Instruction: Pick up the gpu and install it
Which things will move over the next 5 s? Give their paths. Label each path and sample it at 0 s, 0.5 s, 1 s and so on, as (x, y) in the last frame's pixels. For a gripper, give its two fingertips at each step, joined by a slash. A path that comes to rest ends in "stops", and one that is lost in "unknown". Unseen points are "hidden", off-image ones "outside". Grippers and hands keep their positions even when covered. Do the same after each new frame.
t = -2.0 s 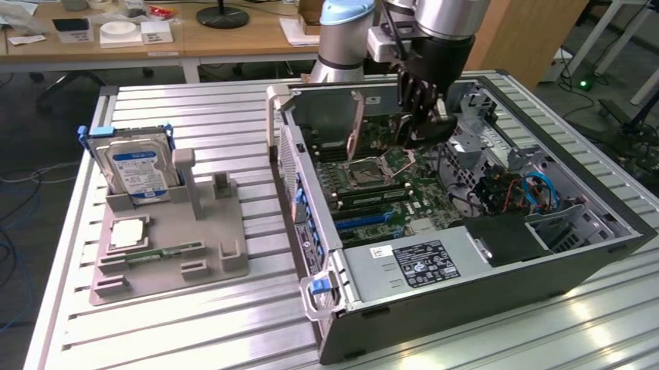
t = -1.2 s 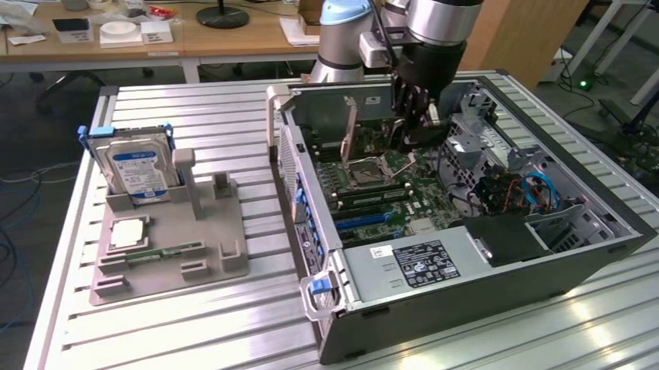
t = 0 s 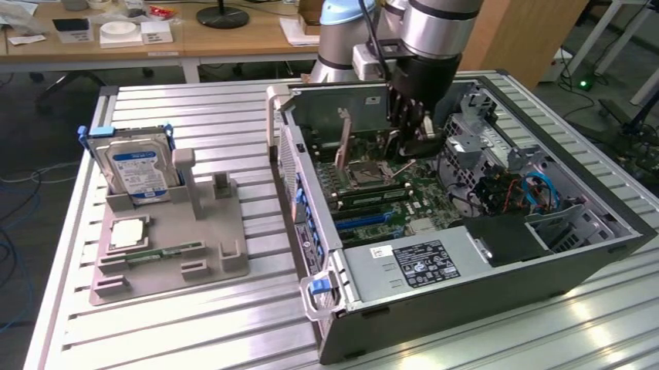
graphics card with metal bracket: (391, 146) (392, 151) (390, 156) (386, 161) (383, 167) (381, 172) (378, 177) (377, 181) (376, 184) (375, 187) (374, 191)
gripper: (394, 153)/(398, 162) (396, 160)/(400, 169) (393, 164)/(397, 173) (390, 168)/(394, 177) (384, 173)/(388, 182) (384, 179)/(388, 188) (380, 183)/(384, 193) (380, 188)/(383, 197) (379, 190)/(383, 200) (378, 193)/(382, 202) (376, 198)/(380, 207)

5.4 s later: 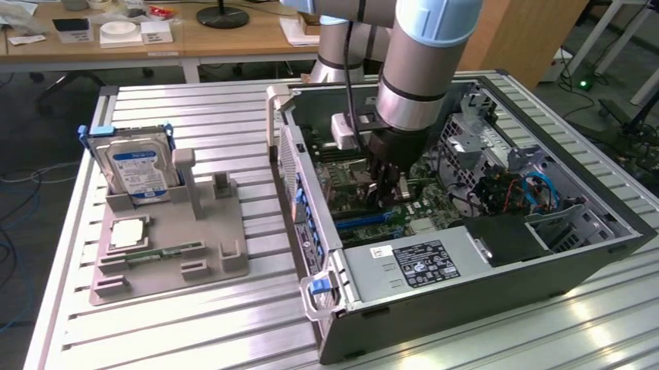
graphics card with metal bracket: (374, 193) (372, 196) (371, 198) (371, 199) (370, 200) (370, 201) (370, 202) stops
gripper: (375, 201)/(378, 210) (373, 204)/(376, 213) (372, 207)/(375, 216) (371, 208)/(375, 217) (371, 208)/(374, 217) (370, 209)/(373, 219) (369, 210)/(372, 220) stops

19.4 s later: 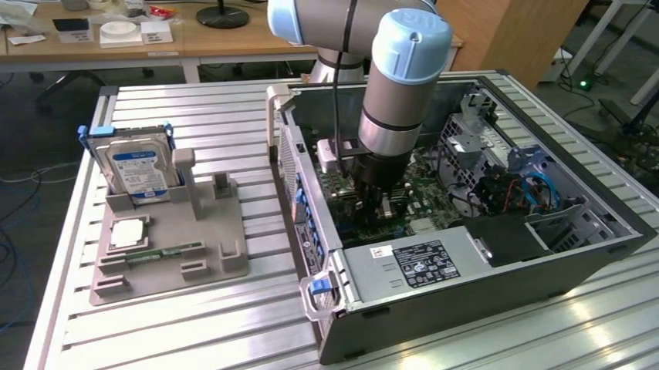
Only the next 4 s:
gripper: (361, 218)/(365, 227) (361, 217)/(364, 227) (362, 214)/(366, 226) (364, 207)/(368, 220) (366, 201)/(371, 213) (368, 194)/(373, 206) (370, 189)/(374, 202) (371, 193)/(373, 199) (372, 196)/(372, 196)

